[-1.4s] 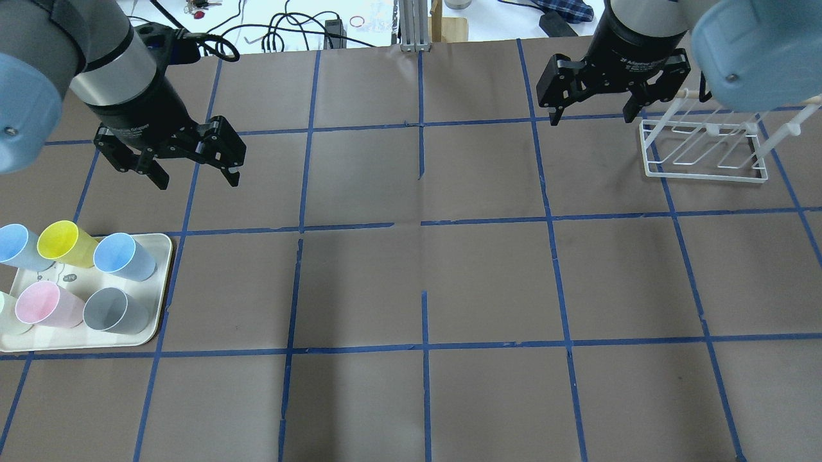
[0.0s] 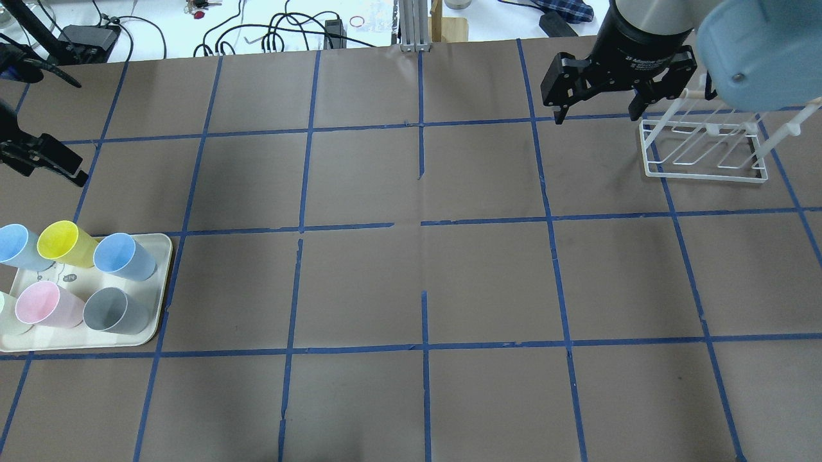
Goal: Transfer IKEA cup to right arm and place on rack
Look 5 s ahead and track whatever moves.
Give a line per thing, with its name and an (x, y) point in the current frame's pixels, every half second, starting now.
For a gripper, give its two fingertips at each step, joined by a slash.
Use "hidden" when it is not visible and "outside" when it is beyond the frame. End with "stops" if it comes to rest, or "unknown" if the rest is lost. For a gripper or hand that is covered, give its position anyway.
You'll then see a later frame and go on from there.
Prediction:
light blue cup: (125, 257) (125, 257) (125, 257) (125, 257) (125, 257) (125, 257) (125, 255) (127, 249) (129, 198) (185, 132) (272, 93)
yellow cup: (68, 244) (68, 244) (68, 244) (68, 245) (61, 245) (52, 249) (51, 254) stops
robot's left gripper: (34, 172)/(84, 181) (57, 192)/(98, 208) (71, 217)/(107, 234) (80, 228)/(114, 244) (90, 234)/(120, 248) (93, 237)/(120, 250) (98, 240)/(122, 252) (111, 241)/(112, 242) (103, 191)/(104, 191) (164, 133)/(165, 133) (243, 91)/(243, 89)
robot's right gripper: (560, 119)/(628, 116) (563, 117)/(631, 114) (564, 115)/(633, 112) (574, 110)/(643, 111) (611, 105)/(673, 120) (652, 95)/(697, 132) (658, 91)/(691, 137) (637, 75)/(656, 138) (607, 58)/(618, 136) (580, 49)/(589, 134) (568, 53)/(579, 137)

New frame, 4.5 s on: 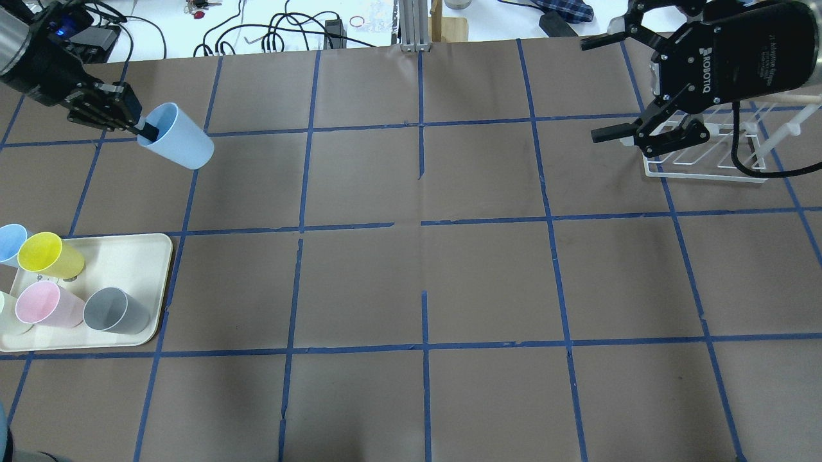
light blue cup: (176, 136) (263, 97) (348, 61) (402, 69) (451, 78) (453, 92) (453, 84) (454, 74) stops
robot's left gripper: (156, 137)/(157, 137) (234, 95)/(235, 93) (330, 86)/(331, 85) (405, 94)/(405, 92) (432, 106)/(432, 104) (435, 123)/(435, 121) (436, 112)/(436, 110) (438, 105)/(438, 103) stops
robot's right gripper: (581, 49)/(591, 134) (569, 53)/(581, 137) (535, 52)/(547, 135) (495, 59)/(509, 138) (490, 55)/(504, 133) (489, 38)/(500, 119) (490, 47)/(501, 122) (488, 50)/(500, 122) (477, 50)/(489, 122) (467, 52)/(480, 123) (460, 41)/(471, 113)

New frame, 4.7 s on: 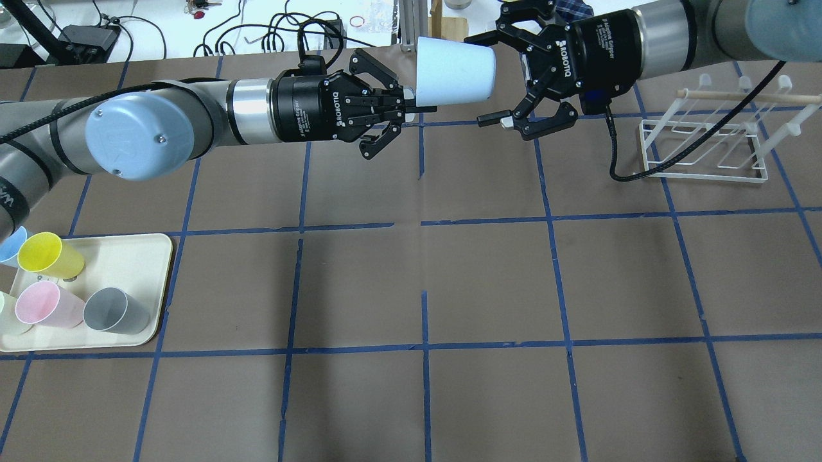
light blue cup: (455, 72) (454, 70) (454, 69) (454, 67) (458, 67) (469, 111) (496, 161) (560, 151) (644, 129) (707, 112) (710, 115)
robot's left gripper: (438, 104)/(438, 102) (438, 103)/(438, 101) (438, 102)/(438, 100) (438, 112)/(438, 91) (411, 129)/(407, 59) (341, 149)/(356, 87) (266, 147)/(307, 107) (185, 128)/(245, 117) (155, 147)/(219, 146) (172, 160)/(236, 156) (179, 165)/(246, 165)
robot's right gripper: (463, 48)/(476, 119) (459, 39)/(470, 110) (458, 46)/(465, 98) (460, 42)/(467, 95) (463, 39)/(471, 91) (469, 76)/(487, 124) (487, 140)/(520, 169) (542, 138)/(582, 150) (623, 111)/(667, 106) (687, 103)/(731, 98) (696, 103)/(738, 98)

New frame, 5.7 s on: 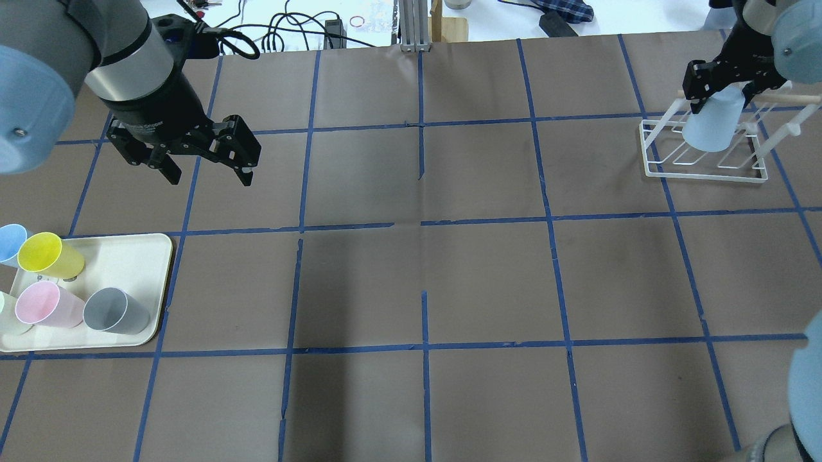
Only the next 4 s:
light blue cup: (714, 119) (722, 124) (717, 128) (704, 137) (699, 141) stops
robot's right gripper: (694, 110)/(735, 105) (703, 114)/(744, 111) (697, 118)/(738, 114) (693, 117)/(738, 113) (689, 103)/(749, 97) (645, 97)/(709, 97) (562, 113)/(631, 112) (525, 118)/(595, 113) (524, 117)/(594, 111)

